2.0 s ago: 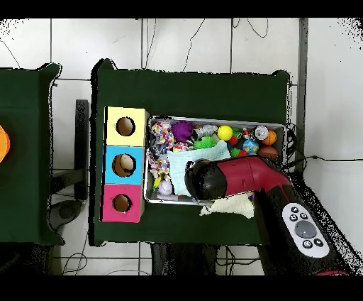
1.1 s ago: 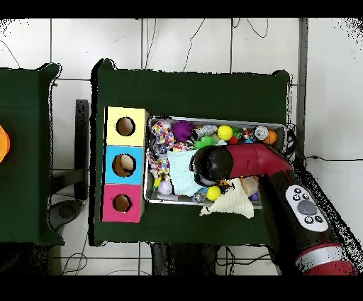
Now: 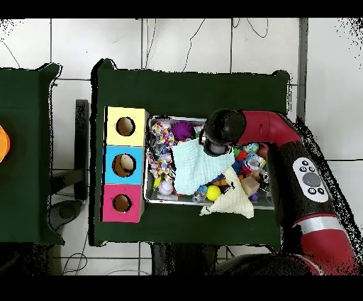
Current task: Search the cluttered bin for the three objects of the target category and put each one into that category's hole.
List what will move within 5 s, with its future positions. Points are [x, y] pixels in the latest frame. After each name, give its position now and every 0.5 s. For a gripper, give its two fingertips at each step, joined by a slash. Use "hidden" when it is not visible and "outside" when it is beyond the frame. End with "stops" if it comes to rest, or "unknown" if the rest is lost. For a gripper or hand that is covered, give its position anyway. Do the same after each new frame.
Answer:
gripper: [207, 143]/[217, 145] [208, 136]/[218, 139] [214, 128]/[226, 131] [220, 121]/[232, 125] [215, 118]/[228, 122] [205, 115]/[217, 119] [199, 110]/[210, 113] [200, 109]/[211, 112] [203, 102]/[214, 106] [206, 95]/[218, 99] [207, 90]/[218, 94]

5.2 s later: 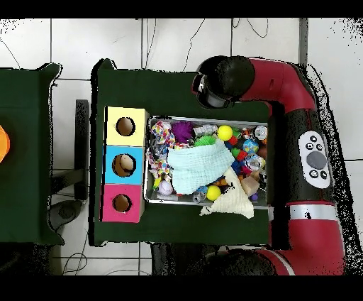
gripper: [205, 89]/[216, 93] [200, 89]/[211, 93] [200, 91]/[210, 95] [203, 88]/[214, 92] [204, 88]/[214, 92] [200, 77]/[211, 81] [196, 70]/[208, 74] [203, 74]/[215, 78] [210, 84]/[221, 87] [207, 87]/[218, 91] [203, 89]/[214, 92]

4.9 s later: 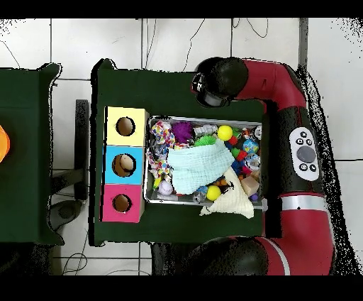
gripper: [204, 89]/[215, 92] [202, 89]/[213, 92] [201, 93]/[211, 96] [199, 102]/[210, 105] [200, 103]/[211, 106] [202, 104]/[213, 107] [200, 109]/[211, 111] [200, 110]/[211, 113] [201, 109]/[212, 112] [201, 111]/[212, 114] [199, 122]/[210, 124]

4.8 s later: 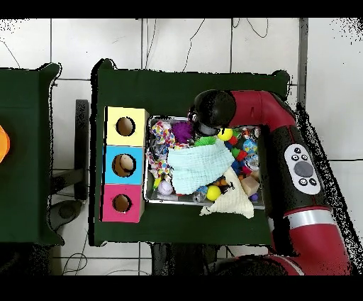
gripper: [200, 117]/[211, 120] [197, 127]/[207, 129] [195, 130]/[205, 131] [193, 134]/[203, 135] [193, 134]/[203, 135] [194, 133]/[204, 135] [195, 132]/[205, 133] [196, 132]/[206, 133] [196, 131]/[206, 133] [196, 131]/[206, 133] [201, 132]/[202, 132]

